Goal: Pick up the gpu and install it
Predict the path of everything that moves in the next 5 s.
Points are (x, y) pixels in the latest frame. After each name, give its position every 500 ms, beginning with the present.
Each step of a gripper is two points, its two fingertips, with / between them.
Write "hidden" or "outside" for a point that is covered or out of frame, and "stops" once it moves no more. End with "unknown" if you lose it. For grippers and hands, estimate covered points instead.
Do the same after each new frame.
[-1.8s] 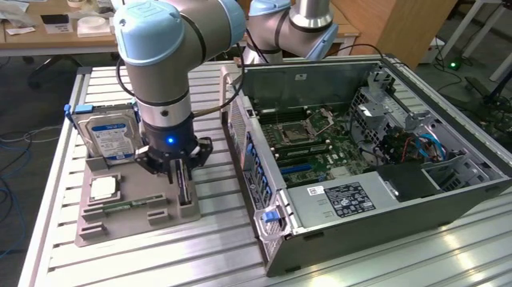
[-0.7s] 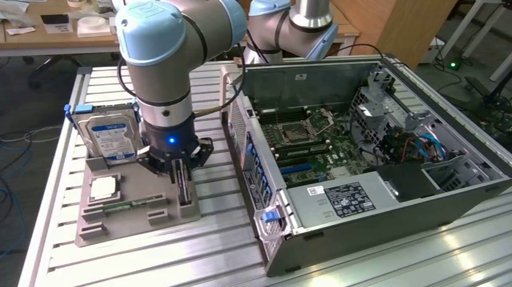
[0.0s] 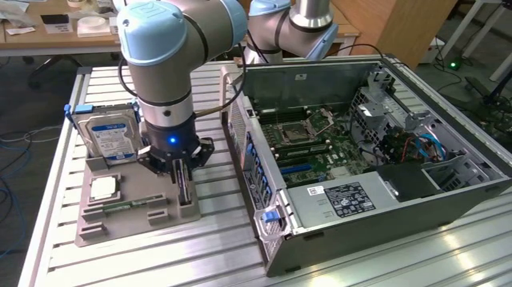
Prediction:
graphics card: (181, 176) (181, 176) (181, 176) (181, 175) (181, 174) (180, 173) (179, 169) (178, 163) (176, 155) (175, 148) (174, 143)
gripper: (189, 179)/(175, 181) (189, 179)/(175, 181) (187, 179)/(177, 181) (187, 179)/(177, 181) (187, 179)/(177, 181) (186, 177)/(177, 179) (186, 173)/(176, 174) (185, 167)/(175, 168) (184, 160)/(174, 161) (183, 152)/(172, 153) (182, 144)/(171, 145)

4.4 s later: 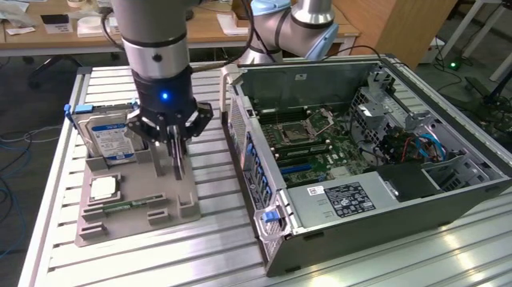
graphics card: (175, 149) (174, 144) (174, 139) (173, 134) (172, 128) (171, 119) (169, 110) (167, 96) (165, 82) (164, 79) (164, 78)
gripper: (183, 154)/(173, 155) (182, 145)/(171, 147) (180, 137)/(169, 138) (180, 134)/(169, 136) (180, 132)/(169, 134) (179, 125)/(167, 126) (178, 115)/(165, 116) (176, 104)/(164, 106) (175, 94)/(162, 95) (174, 88)/(161, 89) (174, 89)/(161, 90)

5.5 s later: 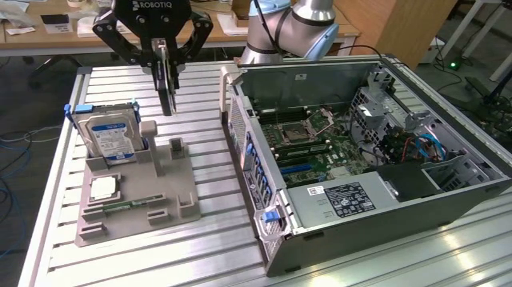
graphics card: (164, 78) (169, 78) (173, 78) (178, 77) (182, 77) (186, 76) (190, 76) (196, 75) (202, 75) (208, 75) (215, 74)
gripper: (174, 89)/(161, 90) (176, 89)/(163, 90) (181, 89)/(168, 90) (185, 88)/(172, 89) (189, 88)/(176, 89) (192, 88)/(179, 89) (196, 88)/(183, 89) (201, 87)/(188, 88) (206, 87)/(193, 88) (212, 86)/(199, 87) (217, 86)/(205, 87)

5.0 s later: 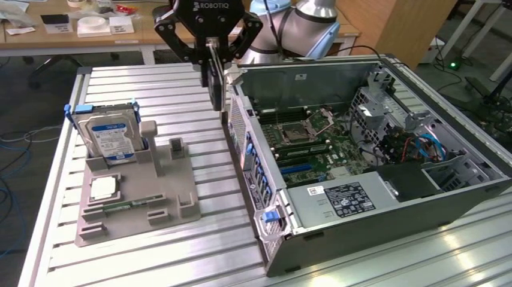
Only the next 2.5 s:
graphics card: (215, 74) (220, 74) (224, 74) (229, 73) (234, 73) (238, 73)
gripper: (217, 86)/(205, 87) (222, 85)/(209, 86) (226, 85)/(214, 86) (230, 85)/(217, 86) (234, 85)/(222, 86) (238, 84)/(226, 85)

